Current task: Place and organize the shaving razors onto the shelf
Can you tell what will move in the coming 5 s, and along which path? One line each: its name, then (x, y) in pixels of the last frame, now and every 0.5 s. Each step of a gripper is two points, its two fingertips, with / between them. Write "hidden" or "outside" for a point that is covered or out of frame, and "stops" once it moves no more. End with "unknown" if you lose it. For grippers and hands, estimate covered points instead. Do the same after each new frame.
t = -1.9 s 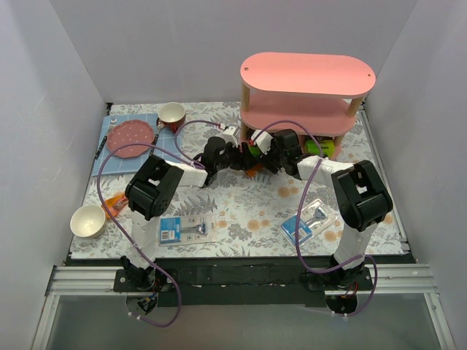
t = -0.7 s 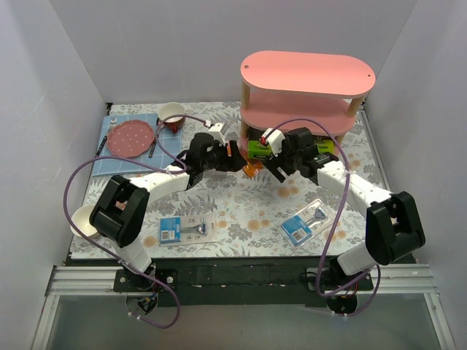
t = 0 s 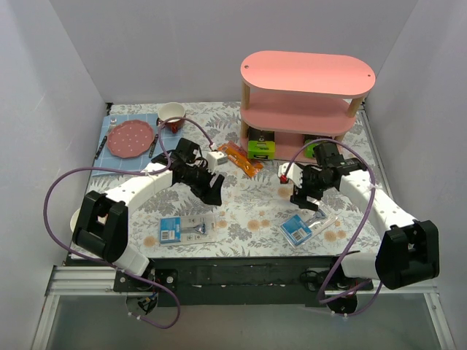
blue razor blister pack: (308, 222) (308, 222) (308, 223) (281, 193) (261, 171) (259, 169) (262, 169) (265, 159) (264, 140) (264, 122) (263, 109)
robot's left gripper: (212, 195)/(222, 204) (211, 192)/(221, 202) (214, 185)/(224, 194) (205, 184)/(218, 190) (216, 175)/(227, 179) (239, 189)/(249, 190) (252, 189)/(259, 189) (257, 187)/(258, 187) (250, 162)/(250, 161) (247, 137)/(247, 136) (250, 128)/(250, 127)
robot's right gripper: (299, 207)/(301, 186) (312, 227)/(307, 210) (311, 228)/(305, 217) (283, 202)/(283, 199) (259, 173)/(261, 172) (260, 164)/(262, 165) (264, 168)/(266, 169) (271, 159)/(281, 161) (303, 138)/(325, 132) (310, 141)/(333, 134) (311, 143)/(333, 136)

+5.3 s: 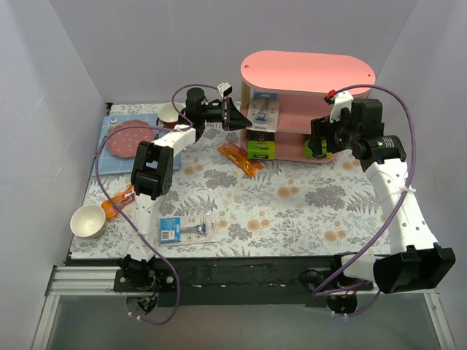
blue razor blister pack: (188, 229) (188, 229) (188, 229) (188, 229) (188, 229) (188, 229) (188, 229) (188, 229) (188, 228) (188, 227) (215, 175)
robot's left gripper: (252, 125)/(252, 124) (255, 123)/(256, 119) (251, 130)/(254, 120) (243, 129)/(243, 128) (259, 131)/(259, 130) (262, 124)/(262, 123) (237, 153)/(243, 149) (173, 183)/(184, 170) (156, 173)/(167, 158) (150, 170)/(162, 155) (162, 162)/(170, 149)
robot's right gripper: (309, 144)/(331, 137) (309, 144)/(331, 138) (309, 147)/(331, 140) (313, 147)/(335, 141) (317, 150)/(339, 144) (318, 150)/(340, 144) (305, 154)/(325, 144) (227, 222)/(227, 201) (190, 228)/(187, 210) (188, 229)/(188, 226) (214, 177)/(215, 174)

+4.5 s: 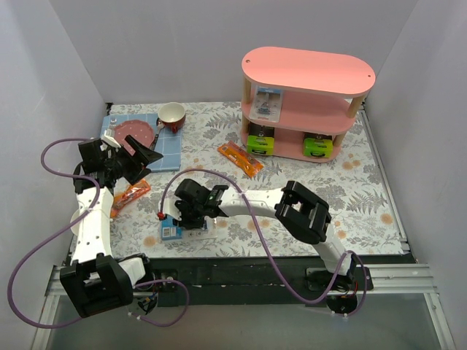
blue razor blister pack: (188, 227) (217, 172) (214, 169) (217, 168) (218, 166) (221, 156) (228, 160) (235, 156) (260, 148) (300, 141) (328, 122)
robot's left gripper: (150, 170)/(162, 155) (165, 161)/(173, 150) (187, 153)/(194, 144) (201, 153)/(202, 150) (206, 151)/(206, 148) (214, 143)/(213, 141) (220, 141)/(219, 140) (222, 142)/(221, 141) (206, 125)/(209, 122) (209, 132)/(212, 128) (209, 140)/(212, 136)
robot's right gripper: (188, 227)/(188, 224) (216, 172)/(217, 169) (213, 167)/(215, 165) (212, 167)/(215, 164) (255, 148)/(265, 138) (249, 179)/(251, 174) (243, 186)/(244, 182) (243, 185)/(243, 185) (283, 169)/(283, 169) (303, 170)/(303, 170) (326, 143)/(326, 143)

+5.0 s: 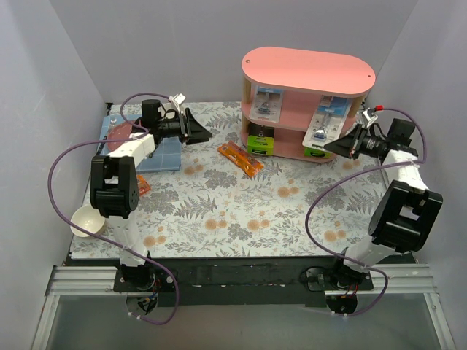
blue razor blister pack: (328, 122) (328, 117) (331, 113) (331, 115) (331, 113) (331, 114) (331, 112) stops
robot's left gripper: (209, 139)/(212, 135) (209, 141)/(213, 136) (214, 144)/(217, 140) (214, 144)/(217, 140) (213, 147)/(217, 143) (212, 151)/(217, 148) (216, 155)/(221, 153) (215, 154)/(221, 152) (197, 158)/(210, 160) (132, 179)/(148, 185) (124, 195)/(135, 199)
robot's right gripper: (324, 146)/(324, 146) (326, 141)/(326, 141) (344, 127)/(345, 132) (340, 138)/(342, 143) (341, 139)/(341, 139) (341, 139)/(341, 139) (340, 138)/(340, 138) (341, 134)/(341, 137) (335, 152)/(341, 158) (316, 176)/(327, 178) (315, 168)/(327, 168)

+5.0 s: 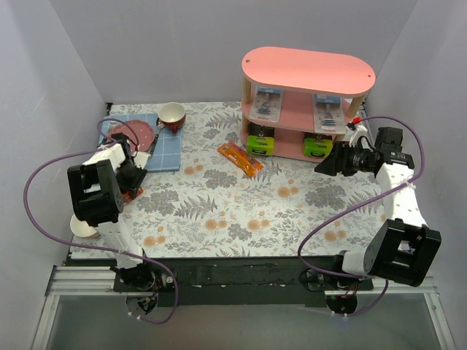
orange razor bag: (121, 200) (173, 164) (205, 152) (208, 152) (210, 152) (229, 146) (263, 171) (273, 196) (272, 197) (270, 196) (264, 182)
robot's left gripper: (126, 195)/(134, 198) (176, 156)/(179, 157) (210, 143)/(210, 142) (206, 145)/(206, 143) (206, 147)/(206, 145) (207, 147)/(206, 144) (218, 171)/(224, 171) (228, 187)/(236, 183) (226, 183)/(234, 181) (222, 183)/(231, 181) (213, 178)/(222, 176)
robot's right gripper: (315, 169)/(326, 168) (306, 160)/(317, 156) (235, 165)/(239, 157) (208, 173)/(207, 165) (198, 175)/(198, 173) (224, 165)/(224, 165) (290, 199)/(290, 199) (280, 214)/(296, 199) (287, 203)/(296, 190) (285, 204)/(289, 196) (282, 192)/(282, 192)

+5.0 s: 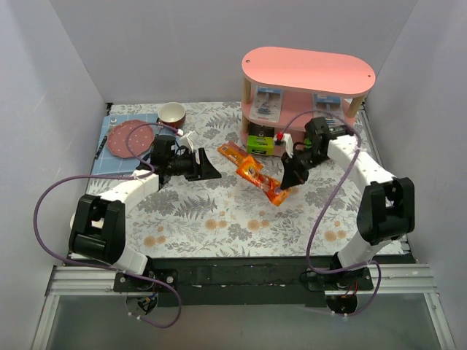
orange razor bag: (263, 181) (288, 94) (314, 71) (339, 65) stops
orange razor bag: (240, 159) (240, 159) (240, 159) (240, 159) (240, 159) (240, 159) (240, 159) (240, 159) (239, 160) (238, 160) (232, 167)
robot's left gripper: (212, 177)/(221, 175) (210, 168)/(219, 168) (209, 170)/(218, 171) (211, 172)/(220, 174) (211, 173)/(219, 175) (212, 171)/(220, 173) (210, 170)/(221, 172) (190, 168)/(203, 166) (180, 172)/(192, 169) stops
robot's right gripper: (281, 187)/(281, 187) (291, 112)/(291, 112) (341, 86)/(341, 86) (347, 86)/(347, 86) (348, 82)/(351, 83) (355, 77)/(359, 78) (300, 148)/(316, 137) (250, 180)/(260, 165) (242, 174)/(253, 161) (240, 173)/(249, 162) (239, 175)/(241, 172)

